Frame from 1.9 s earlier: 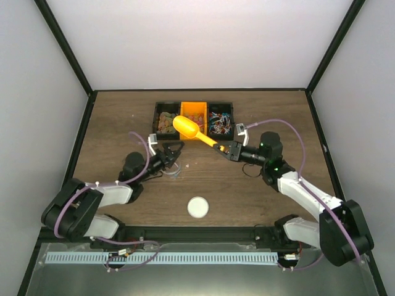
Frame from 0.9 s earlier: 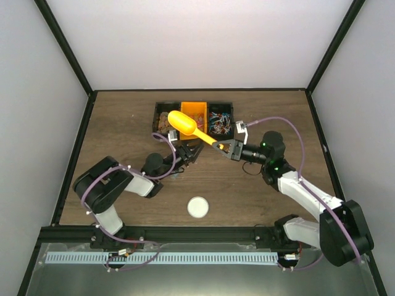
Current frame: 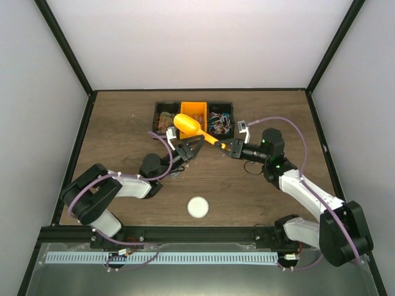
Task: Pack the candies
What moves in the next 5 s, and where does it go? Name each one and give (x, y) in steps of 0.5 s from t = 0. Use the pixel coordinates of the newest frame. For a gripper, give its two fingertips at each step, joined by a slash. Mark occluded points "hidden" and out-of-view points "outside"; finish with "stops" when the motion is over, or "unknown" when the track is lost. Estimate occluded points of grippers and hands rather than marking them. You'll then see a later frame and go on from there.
yellow scoop: (193, 128) (191, 126) (189, 127) (186, 128) (184, 128) (182, 127) (180, 126) (177, 124) (176, 123) stops
robot's left gripper: (203, 140)/(203, 136) (205, 135)/(206, 131) (206, 132)/(206, 131) (203, 134)/(203, 132) (199, 132)/(198, 129) (197, 129)/(196, 128) (196, 129)/(196, 128) stops
robot's right gripper: (215, 143)/(217, 144) (214, 142)/(216, 142) (214, 143)/(215, 143) (214, 143)/(216, 143) (212, 142)/(215, 140) (206, 142)/(209, 138) (204, 130)/(206, 126) (202, 130)/(204, 128) (202, 129)/(202, 129) (201, 128)/(201, 128) (199, 126)/(200, 125)

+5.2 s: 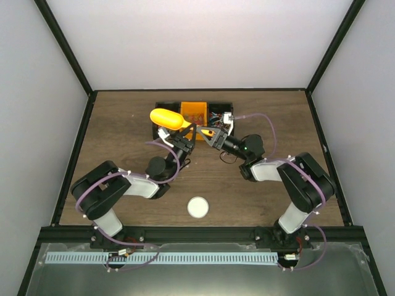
yellow scoop: (175, 121) (175, 121) (177, 121) (178, 121) (205, 96) (230, 91) (229, 100) (227, 110) (224, 118) (221, 119) (221, 120)
robot's left gripper: (195, 126)/(195, 124) (195, 126)/(195, 124) (193, 126)/(193, 125) (199, 133)/(198, 128) (215, 155)/(219, 158) (175, 129)/(196, 130) (166, 136)/(189, 135) (155, 135)/(177, 132) (154, 134)/(175, 130) stops
robot's right gripper: (197, 128)/(198, 128) (197, 128)/(197, 128) (198, 128)/(197, 128) (201, 127)/(201, 127) (227, 105)/(227, 105) (241, 97)/(245, 97) (229, 113)/(234, 112) (216, 124)/(221, 123) (218, 124)/(222, 122) (215, 125)/(219, 123) (212, 129)/(217, 127)

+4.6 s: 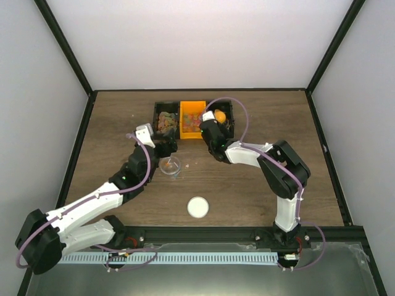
yellow scoop: (220, 118) (222, 120) (221, 123) (221, 125) (221, 127) (222, 127) (223, 128) (224, 127) (223, 127) (219, 131) (213, 147)
robot's left gripper: (153, 134)/(173, 130) (154, 135)/(174, 130) (155, 135)/(175, 131) (155, 135)/(175, 131) (155, 135)/(175, 131) (156, 136)/(175, 131) (156, 136)/(175, 131) (157, 136)/(175, 131) (153, 138)/(172, 132) (147, 137)/(165, 129) (145, 139)/(163, 131)
robot's right gripper: (213, 127)/(217, 125) (214, 128)/(219, 127) (214, 133)/(219, 131) (220, 132)/(224, 132) (227, 134)/(230, 135) (228, 133)/(230, 135) (231, 134)/(233, 137) (235, 135)/(237, 138) (235, 134)/(236, 136) (233, 140)/(234, 142) (230, 155)/(231, 157)

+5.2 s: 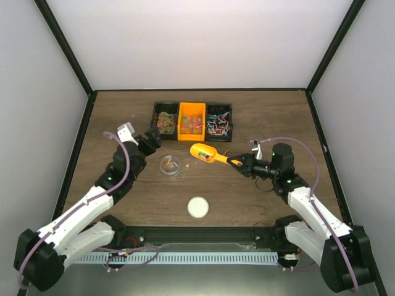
yellow scoop: (210, 155) (209, 152) (206, 155) (201, 155) (196, 155) (192, 152) (190, 131) (192, 112) (199, 116) (203, 117) (205, 117)
robot's left gripper: (141, 136)/(157, 127) (136, 130)/(151, 118) (136, 133)/(152, 120) (136, 135)/(151, 121) (134, 137)/(150, 124) (133, 142)/(149, 128) (129, 119)/(145, 104) (128, 113)/(144, 101) (130, 113)/(146, 103) (141, 116)/(155, 112) (149, 121)/(153, 120)
robot's right gripper: (228, 160)/(229, 162) (227, 156)/(229, 158) (223, 156)/(224, 158) (213, 157)/(215, 159) (205, 154)/(208, 156) (202, 153)/(205, 154) (203, 129)/(206, 130) (201, 111)/(204, 112) (209, 117)/(213, 118) (213, 117)/(217, 118) (215, 117)/(219, 118)

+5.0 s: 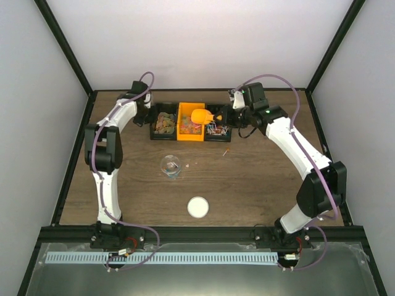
yellow scoop: (205, 117) (206, 120) (206, 120) (207, 115) (218, 109) (224, 113) (218, 123) (215, 130) (215, 132) (215, 125) hidden
black bin of pale gummies: (164, 121) (168, 123) (190, 132) (191, 132) (191, 132) (191, 132) (191, 132) (192, 133) (192, 133) (193, 132) (197, 132)
orange bin of colourful candies: (191, 121) (196, 121) (218, 135) (218, 135) (218, 135) (218, 135) (219, 135) (220, 136) (220, 136) (221, 136) (226, 135)
black bin of lollipops: (218, 123) (222, 121) (247, 139) (247, 139) (247, 139) (247, 139) (247, 139) (249, 139) (249, 139) (249, 139) (253, 138)
small orange lollipop: (226, 152) (226, 152) (223, 160) (216, 159) (214, 157) stops
robot's left gripper: (150, 121)/(153, 120) (156, 123)/(158, 123) (178, 130)/(180, 130) (176, 131)/(186, 131) (176, 129)/(186, 128) (177, 130)/(187, 129) (178, 130)/(187, 129) (180, 132)/(189, 131) stops
robot's right gripper: (215, 117)/(219, 118) (215, 120)/(219, 121) (216, 120)/(220, 121) (215, 119)/(219, 119) (213, 112)/(218, 112) (230, 121)/(235, 121) (222, 126)/(227, 125) (220, 134)/(225, 132) (213, 139)/(218, 137) (218, 128)/(223, 127) (228, 132)/(233, 130)

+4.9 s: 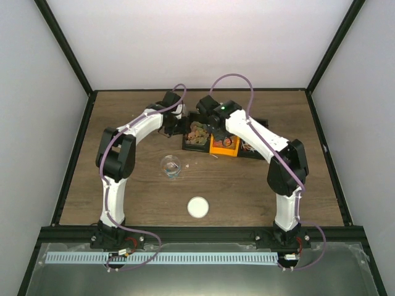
yellow scoop: hidden hidden hidden (224, 141) (224, 139) (224, 139) (224, 139) (226, 141) (223, 136) (218, 141) (207, 152)
robot's left gripper: (181, 132)/(189, 131) (183, 132)/(191, 131) (184, 131)/(192, 130) (184, 130)/(193, 129) (184, 129)/(193, 128) (184, 130)/(193, 129) (184, 130)/(193, 129) (184, 130)/(193, 129) (184, 128)/(193, 127) (175, 118)/(184, 116) (167, 123)/(175, 120)
robot's right gripper: (228, 132)/(232, 130) (229, 143)/(233, 140) (222, 146)/(227, 145) (223, 151)/(227, 151) (222, 151)/(226, 153) (224, 151)/(227, 154) (226, 149)/(228, 152) (229, 152)/(230, 155) (228, 148)/(229, 151) (227, 155)/(228, 157) (218, 170)/(219, 172)

